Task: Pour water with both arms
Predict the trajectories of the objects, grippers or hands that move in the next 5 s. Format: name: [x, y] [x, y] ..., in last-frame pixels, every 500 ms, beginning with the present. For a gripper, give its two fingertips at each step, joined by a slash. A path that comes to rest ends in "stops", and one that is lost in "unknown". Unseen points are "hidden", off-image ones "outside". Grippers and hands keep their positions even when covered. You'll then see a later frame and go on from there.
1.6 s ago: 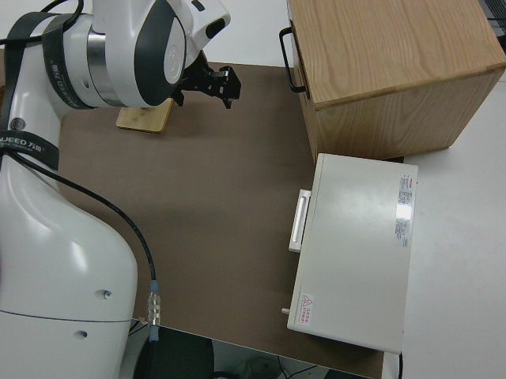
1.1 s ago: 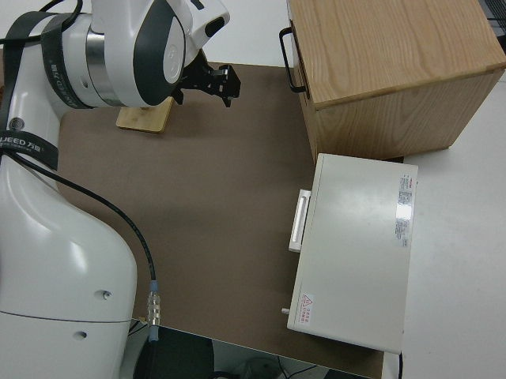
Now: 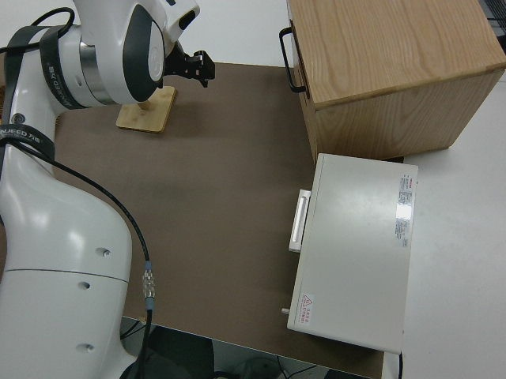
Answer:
robot's right gripper: [202, 83]/[162, 84] [178, 70]/[142, 81] [155, 55]/[126, 76] [139, 55]/[116, 80] [139, 59]/[122, 87] [148, 61]/[135, 90] [152, 66]/[139, 93] [149, 67]/[139, 89] [150, 71]/[142, 88] [149, 73]/[143, 87] [147, 70]/[141, 83]

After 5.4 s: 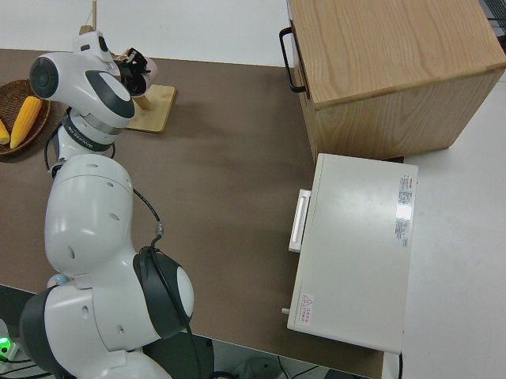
pink mug: [138, 76] [137, 76] [137, 76] [137, 76] [138, 76] [140, 75] [143, 75] [146, 74] [156, 71] [170, 65] [180, 64]
robot's right gripper: [147, 70]/[141, 82] [145, 70]/[143, 75] [145, 69]/[143, 73] [145, 67]/[144, 69] [145, 65]/[144, 67] [150, 65]/[149, 66] [151, 64]/[150, 66] [154, 65]/[153, 67] [159, 63]/[158, 65] [171, 58]/[170, 59] [197, 54]/[196, 56]

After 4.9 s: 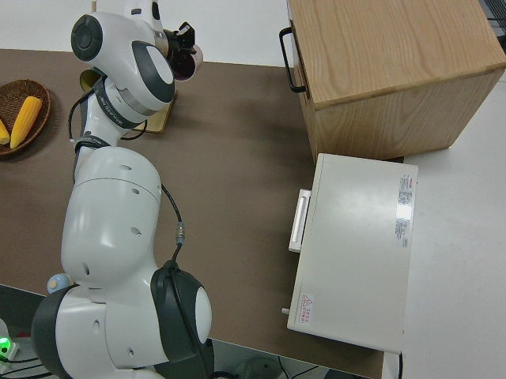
pink mug: [183, 61] [164, 84] [144, 108] [108, 124] [60, 135] [43, 145] [46, 153] [49, 161] [51, 163] stops
robot's right gripper: [195, 52]/[194, 53] [203, 81]/[201, 82] [170, 115]/[167, 115] [101, 138]/[99, 137] [54, 157]/[53, 156] [42, 168]/[41, 167] [45, 173]/[43, 172] [52, 178]/[50, 177] [56, 181]/[49, 178] [61, 174]/[34, 161] [72, 164]/[42, 155]

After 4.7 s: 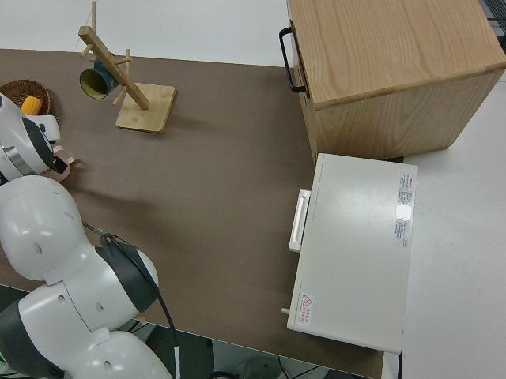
robot's left gripper: outside outside outside outside [3, 174]/outside [14, 179]/outside [15, 181]/[1, 176] [15, 185]/[0, 180] [12, 184]/outside [8, 186]/outside [7, 186]/outside
robot's right gripper: [59, 170]/[31, 156] [85, 159]/[55, 154] [141, 134]/[111, 138] [188, 116]/[153, 122] [219, 116]/[181, 118] [222, 124]/[180, 122] [234, 126]/[191, 122] [227, 123]/[184, 120] stops

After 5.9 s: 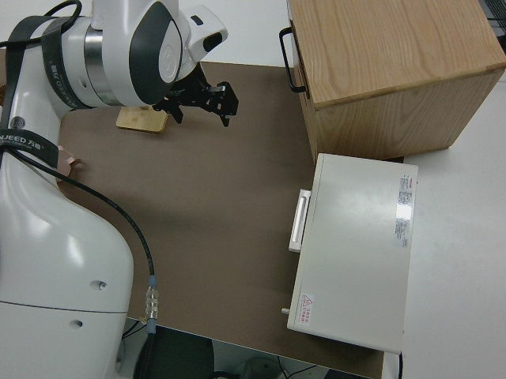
robot's left gripper: [11, 185]/outside [7, 184]/outside [11, 187]/outside [12, 186]/outside [13, 187]/outside [14, 186]/outside [17, 183]/[1, 177] [16, 185]/outside [10, 192]/outside outside outside

